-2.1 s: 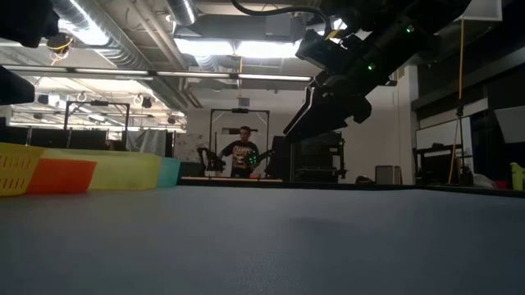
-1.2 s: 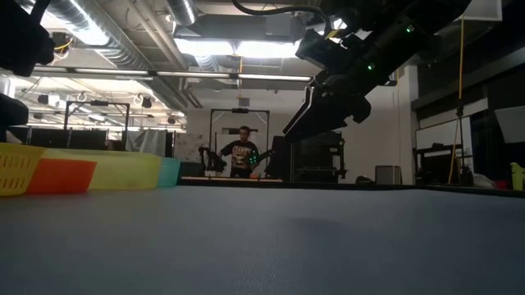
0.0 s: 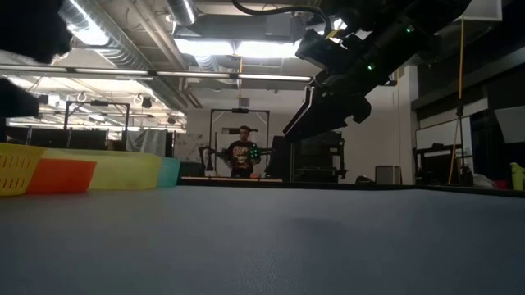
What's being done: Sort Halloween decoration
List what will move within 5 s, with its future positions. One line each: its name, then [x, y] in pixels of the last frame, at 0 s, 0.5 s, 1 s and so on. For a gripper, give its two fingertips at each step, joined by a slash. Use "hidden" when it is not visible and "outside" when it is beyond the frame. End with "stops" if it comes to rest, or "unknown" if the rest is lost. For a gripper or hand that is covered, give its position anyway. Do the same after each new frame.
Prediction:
small purple Halloween decoration: hidden [43, 191] [165, 184] [174, 157] [158, 137] [138, 131] hidden hidden hidden hidden hidden
robot's left gripper: outside [28, 191]/[25, 190] [161, 184]/[162, 184] [183, 161]/[183, 161] [141, 129]/[141, 129] [132, 129]/[133, 130] [131, 127]/[135, 130] [135, 127]/[135, 127] [134, 87]/[134, 87] [140, 59]/[140, 59] [157, 62]/[157, 62]
robot's right gripper: [286, 141]/[286, 134] [286, 141]/[286, 134] [286, 141]/[286, 134] [286, 141]/[286, 134] [286, 141]/[286, 134] [286, 141]/[286, 134] [286, 141]/[286, 134] [290, 127]/[290, 125] [332, 67]/[332, 68] [391, 30]/[391, 30] [408, 40]/[408, 40]

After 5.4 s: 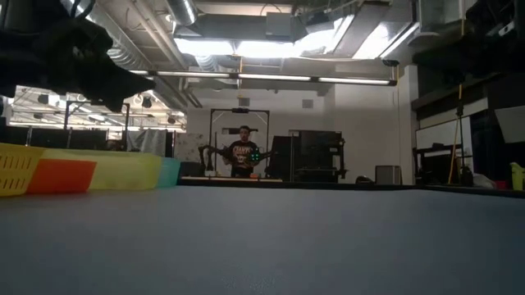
robot's left gripper: [154, 82]/[154, 82] [152, 83]/[152, 83] [149, 94]/[149, 94] [149, 103]/[149, 103] [149, 96]/[149, 96] [141, 54]/[141, 54] [131, 33]/[131, 33] [125, 27]/[125, 27] [125, 27]/[125, 27] [126, 59]/[126, 59] [126, 63]/[126, 63]
robot's right gripper: [414, 61]/[414, 61] [420, 75]/[419, 75] stops

